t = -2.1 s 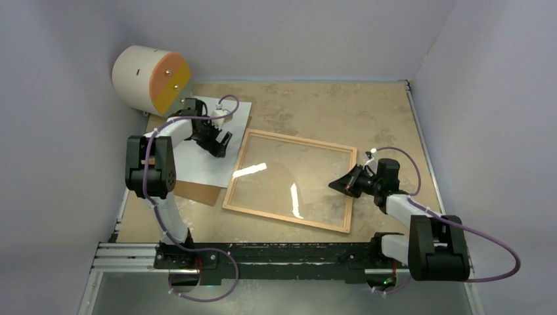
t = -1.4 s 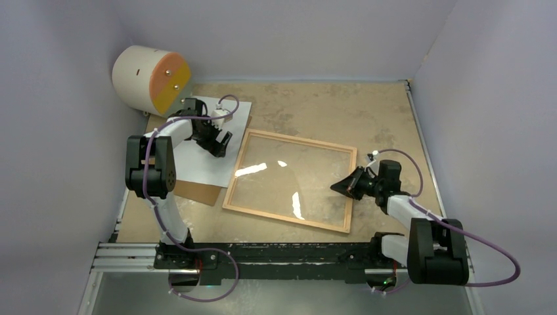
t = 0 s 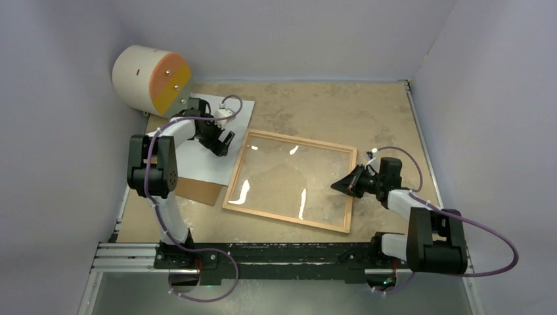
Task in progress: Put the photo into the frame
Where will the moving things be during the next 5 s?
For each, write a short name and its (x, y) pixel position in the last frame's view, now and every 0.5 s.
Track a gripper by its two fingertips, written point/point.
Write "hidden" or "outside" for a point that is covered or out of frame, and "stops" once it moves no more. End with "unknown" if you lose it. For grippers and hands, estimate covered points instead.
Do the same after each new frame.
robot's left gripper: (211, 142)/(227, 154) (211, 141)/(227, 154) (207, 140)/(224, 153) (203, 144)/(220, 157) (201, 147)/(218, 159) (197, 142)/(215, 153) (213, 144)/(229, 155) (218, 145)/(232, 156) stops
robot's right gripper: (331, 185)/(331, 185) (330, 186)/(330, 186) (329, 185)/(329, 185) (329, 186)/(329, 186) (330, 187)/(330, 187) (331, 186)/(331, 186) (330, 186)/(330, 186) (327, 185)/(327, 185) (329, 175)/(334, 180) (334, 170)/(337, 172) (334, 177)/(334, 177)

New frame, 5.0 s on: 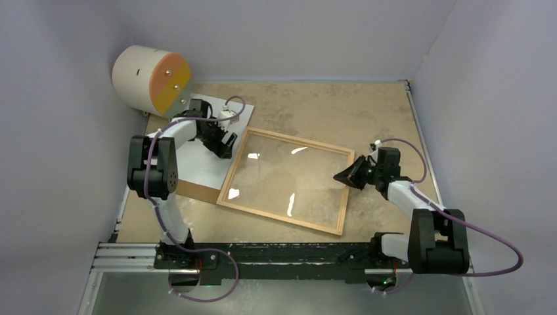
robot's left gripper: (218, 146)/(232, 157) (218, 146)/(231, 157) (218, 146)/(231, 157) (218, 146)/(231, 157) (219, 146)/(231, 157) (219, 146)/(231, 157) (221, 140)/(234, 152) (256, 129)/(267, 145) (267, 126)/(277, 144) (258, 133)/(268, 151) (257, 134)/(267, 152)
robot's right gripper: (334, 177)/(334, 177) (333, 184)/(333, 184) (333, 186)/(333, 186) (333, 184)/(333, 184) (334, 190)/(334, 190) (335, 187)/(335, 187) stops

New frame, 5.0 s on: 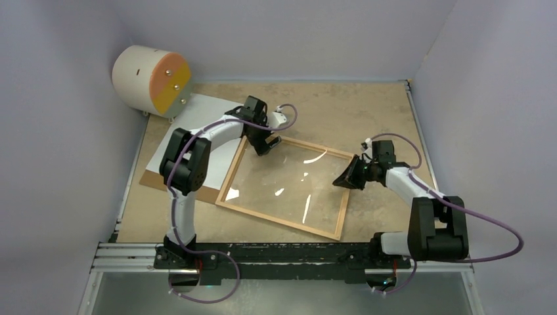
clear plastic sheet: (290, 182) (289, 170) (287, 155) (282, 146) (277, 157) (278, 169) (283, 174) (286, 176) stops
robot's left gripper: (257, 134)/(267, 152) (226, 119)/(242, 135) (217, 148)/(232, 162) (193, 136)/(212, 147) (184, 135)/(205, 143) (196, 137)/(215, 146) (210, 143)/(227, 153) (215, 142)/(231, 152) (222, 139)/(237, 151) (226, 138)/(241, 150) (228, 139)/(242, 151)
robot's right gripper: (333, 183)/(333, 183) (326, 168)/(326, 168) (325, 149)/(325, 149) (297, 119)/(297, 119) (287, 124)/(287, 124) (311, 170)/(311, 170) (321, 169)/(321, 169) (323, 173)/(323, 173) (326, 177)/(326, 177) stops

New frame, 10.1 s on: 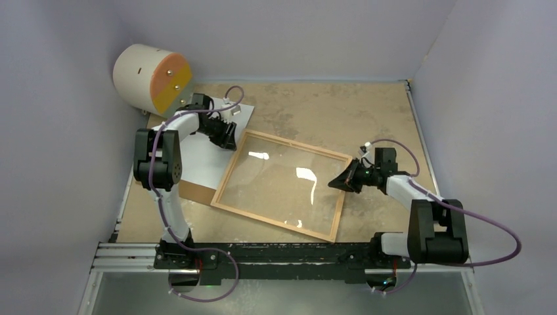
wooden picture frame: (285, 183) (285, 184) (285, 184) (285, 184) (285, 184) (285, 184) (286, 185) (292, 192) (292, 176) (292, 173) (296, 176)
clear plastic sheet: (285, 183) (285, 184) (285, 184) (284, 184) (289, 155) (283, 136) (305, 128) (309, 132) (315, 136) (317, 144) (314, 148)
robot's left gripper: (231, 145)/(236, 149) (233, 147)/(238, 150) (235, 148)/(239, 151) (236, 149)/(239, 152) (232, 148)/(242, 156) (217, 140)/(231, 152) (232, 154)/(241, 162) (245, 157)/(248, 160) (271, 120)/(273, 124) (283, 118)/(283, 122) (278, 107)/(283, 121)
robot's right gripper: (328, 184)/(328, 184) (328, 189)/(328, 189) (321, 184)/(325, 188) (319, 181)/(319, 183) (320, 138)/(320, 138) (310, 115)/(310, 115) (341, 115)/(341, 115) (344, 123)/(344, 123) (350, 125)/(350, 125) (353, 133)/(353, 133) (349, 139)/(349, 139)

